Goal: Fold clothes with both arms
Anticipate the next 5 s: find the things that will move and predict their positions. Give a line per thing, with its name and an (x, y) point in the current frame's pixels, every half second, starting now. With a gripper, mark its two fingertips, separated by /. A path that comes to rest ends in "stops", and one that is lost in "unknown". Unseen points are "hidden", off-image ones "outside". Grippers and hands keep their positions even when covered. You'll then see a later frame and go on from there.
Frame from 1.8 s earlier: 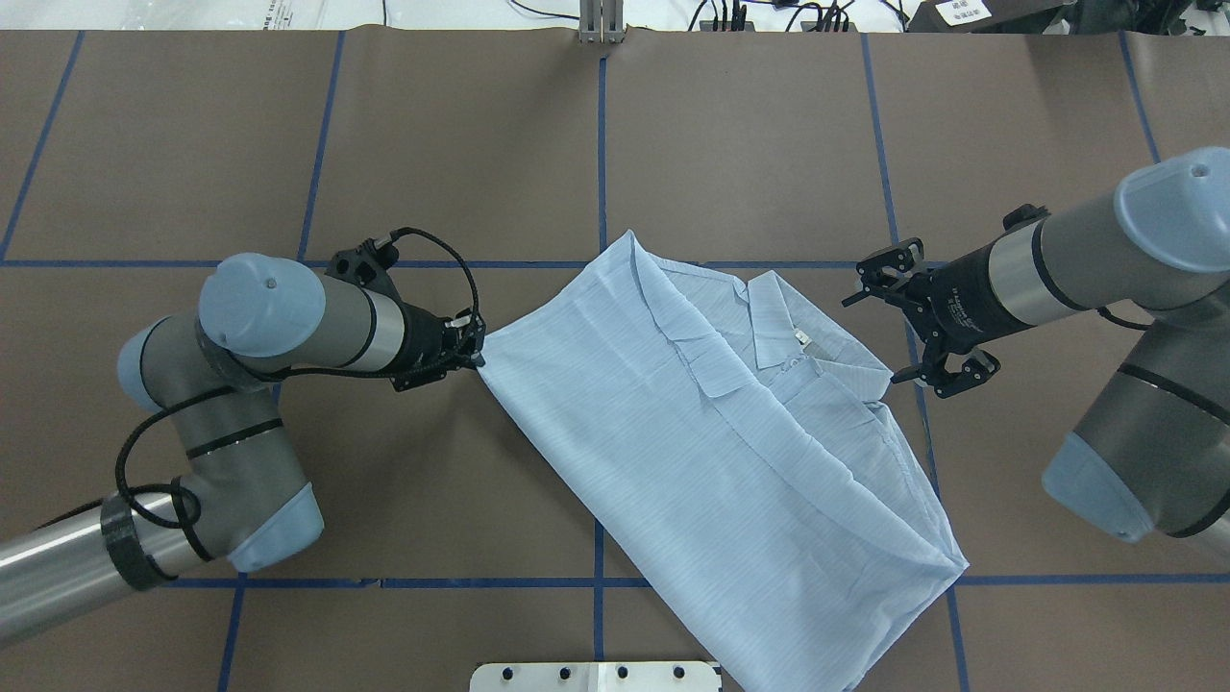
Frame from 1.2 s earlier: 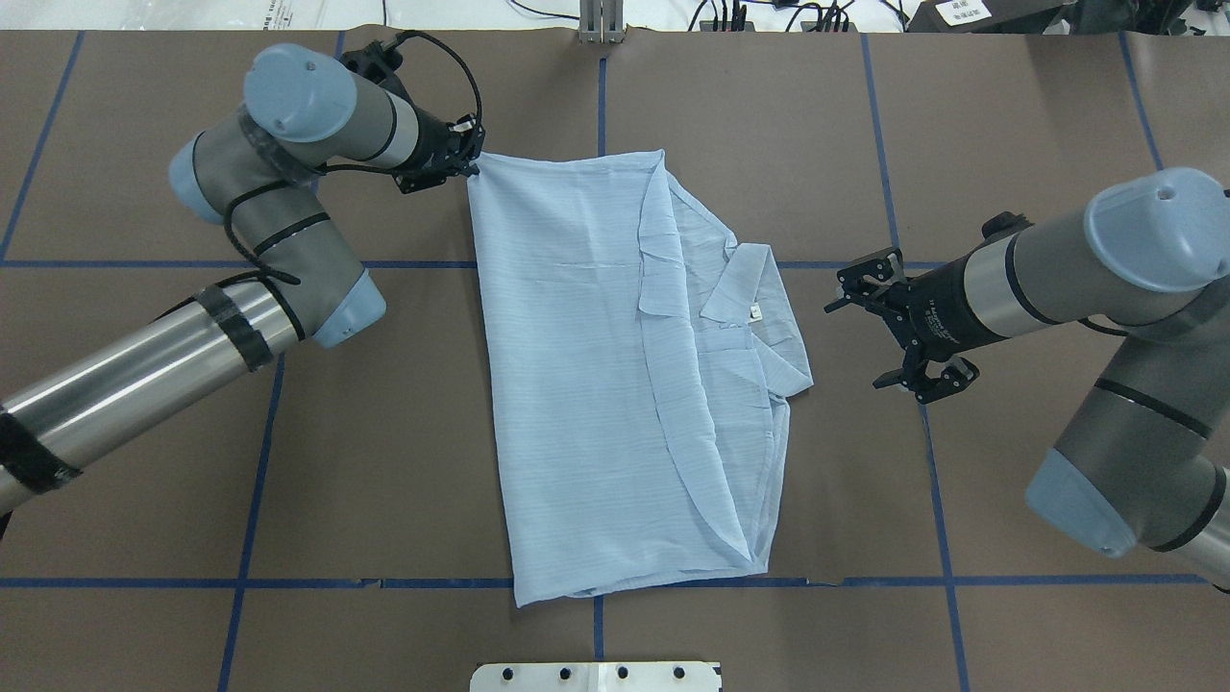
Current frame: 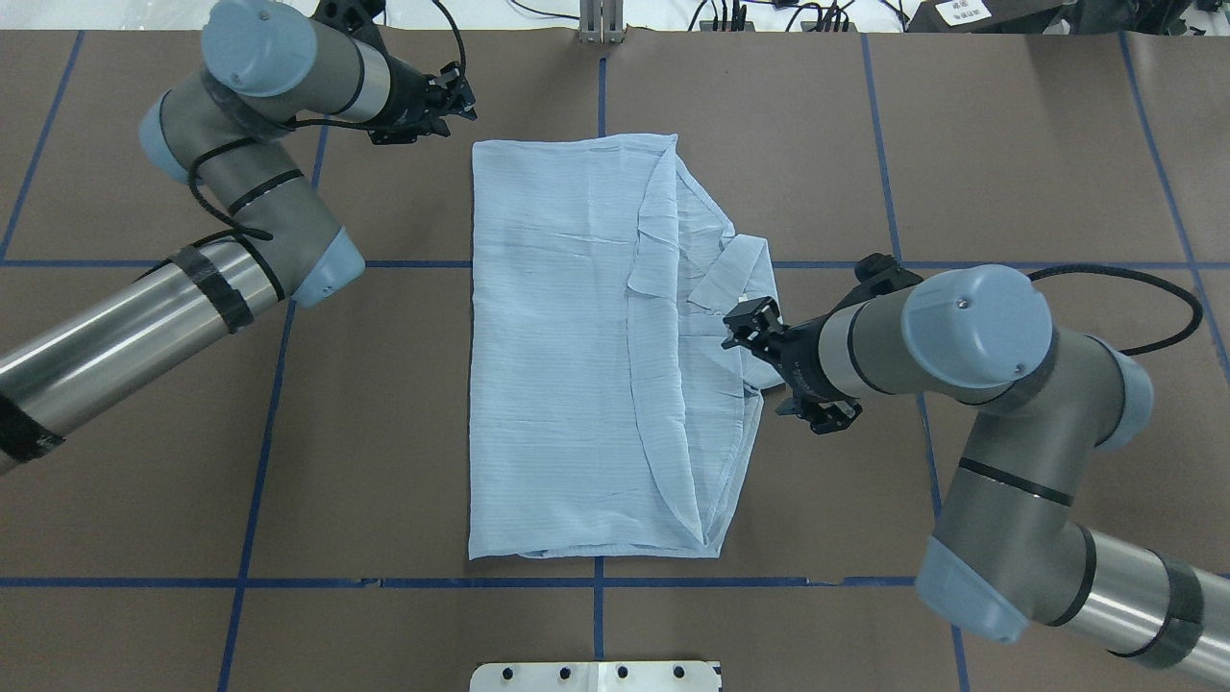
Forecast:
robot's left gripper: (418, 138)/(443, 123) (345, 168)/(370, 155) (332, 182)/(357, 168) (332, 184)/(357, 171) (333, 181)/(358, 168) (335, 175)/(360, 161) (313, 177)/(338, 163) stops
robot's right gripper: (697, 375)/(755, 427) (644, 478)/(722, 484) (644, 503)/(709, 473) (669, 507)/(728, 477) (760, 503)/(817, 470) (805, 509)/(869, 481) (711, 472)/(779, 446) (671, 438)/(737, 416) (705, 410)/(770, 390) (789, 413)/(860, 394) (751, 428)/(827, 436)

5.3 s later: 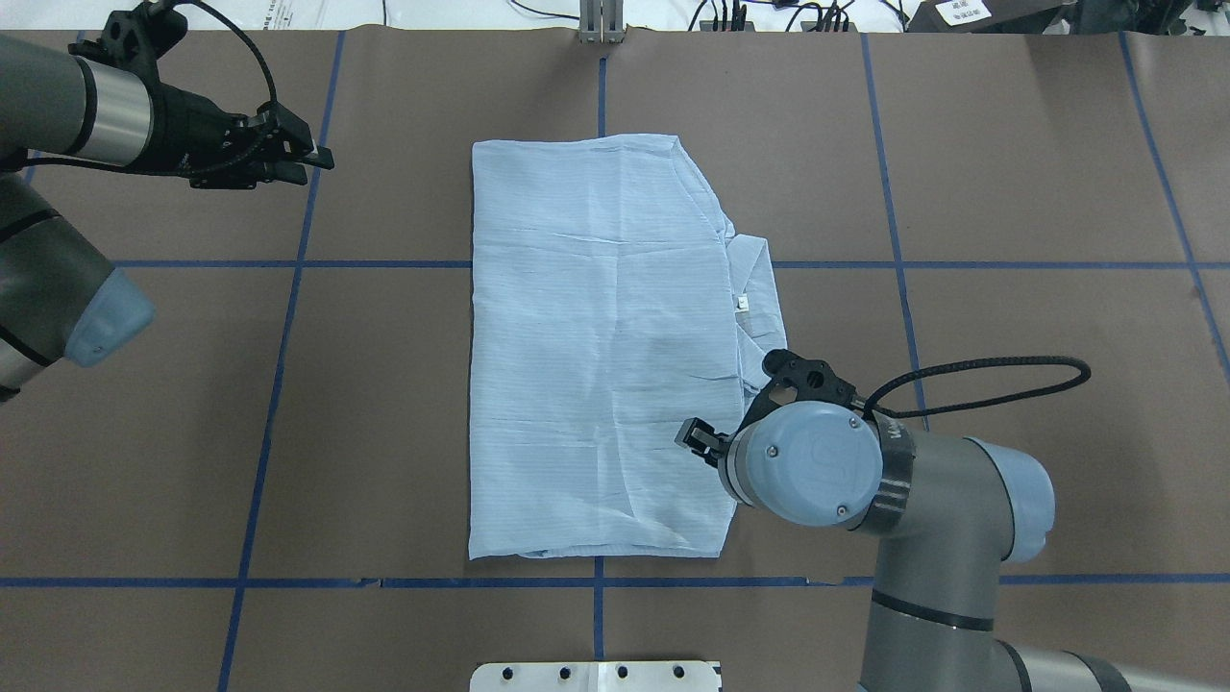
robot's left gripper: (307, 177)/(332, 162) (308, 175)/(333, 161) (305, 175)/(330, 161) (303, 174)/(329, 159) (304, 173)/(329, 158) (305, 171)/(330, 156) (304, 172)/(330, 157) (329, 212)/(353, 193) (400, 385)/(424, 362) (440, 519)/(464, 497) (453, 559)/(478, 537)
robot's right gripper: (706, 449)/(775, 486) (681, 487)/(728, 549) (673, 494)/(707, 562) (675, 496)/(708, 562) (681, 500)/(712, 560) (688, 515)/(703, 544) (693, 526)/(693, 527) (688, 528)/(689, 529) stops

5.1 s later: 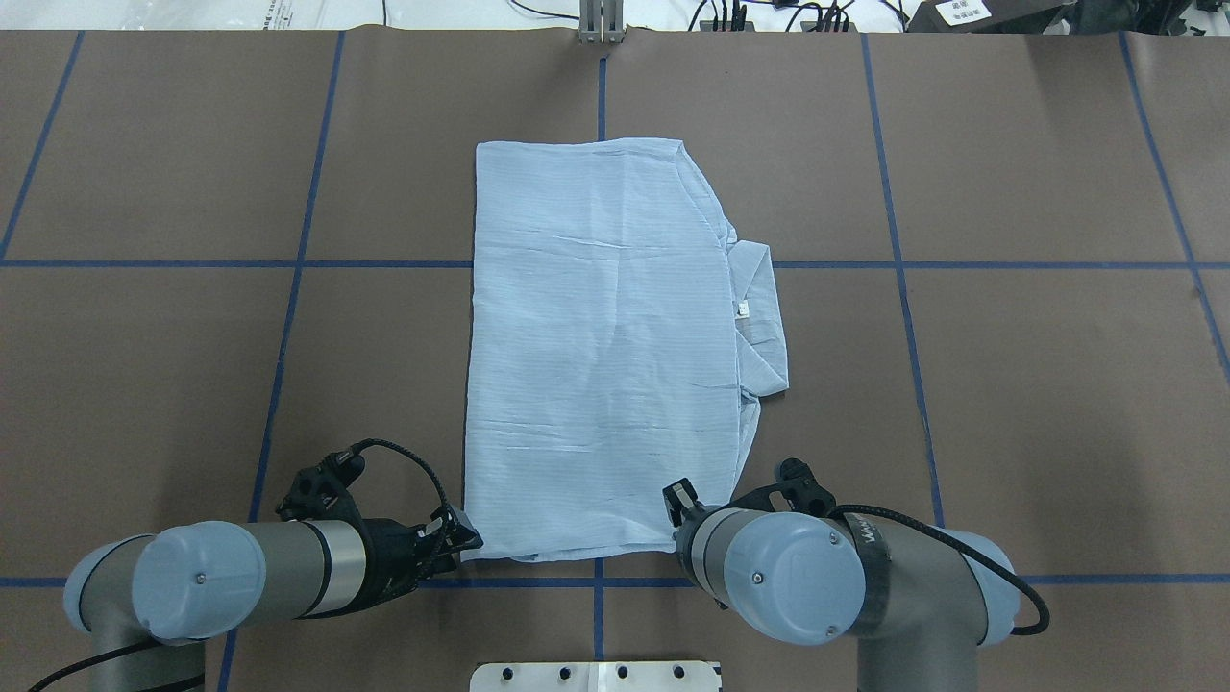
light blue shirt: (609, 352) (609, 352) (610, 353) (613, 373) (611, 376) (608, 339) (604, 297) (603, 273) (605, 267) stops
robot's left gripper: (454, 559)/(478, 538) (463, 561)/(485, 541) (482, 551)/(482, 551) (479, 569)/(480, 568) (491, 505)/(491, 504) (500, 321)/(500, 321) (488, 214)/(488, 213) (476, 178)/(476, 177) (483, 166)/(483, 166) (481, 161)/(481, 161) (456, 141)/(467, 131)
robot's right gripper: (684, 535)/(684, 536) (685, 534)/(685, 535) (686, 535)/(687, 536) (696, 548)/(697, 549) (697, 473)/(697, 475) (678, 316)/(678, 317) (655, 232)/(656, 233) (663, 192)/(663, 193) (672, 183)/(673, 184) (674, 186)/(674, 186) (669, 162)/(691, 188)

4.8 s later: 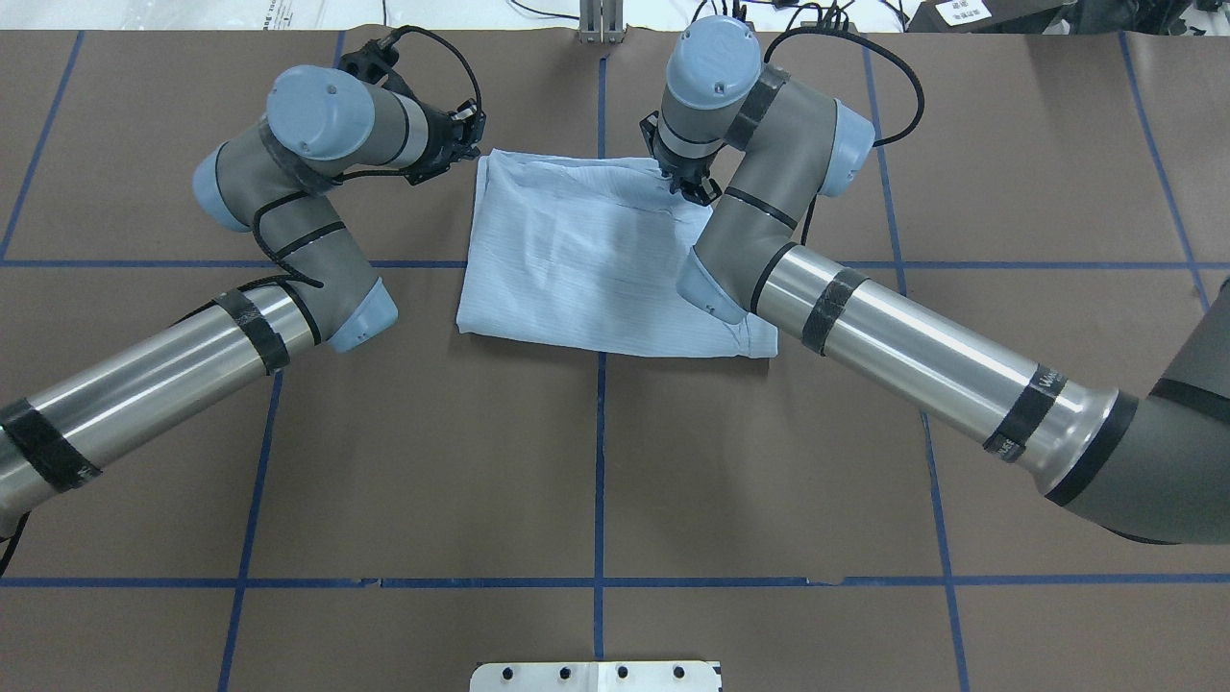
robot's left gripper: (472, 152)/(473, 151) (431, 130)/(456, 109) (356, 144)/(383, 129) (216, 161)/(246, 155) (48, 149)/(80, 152) outside outside outside outside outside outside
robot's right gripper: (671, 180)/(676, 186) (689, 139)/(731, 180) (799, 127)/(853, 167) (978, 159)/(1046, 186) (1182, 216)/outside outside outside outside stops

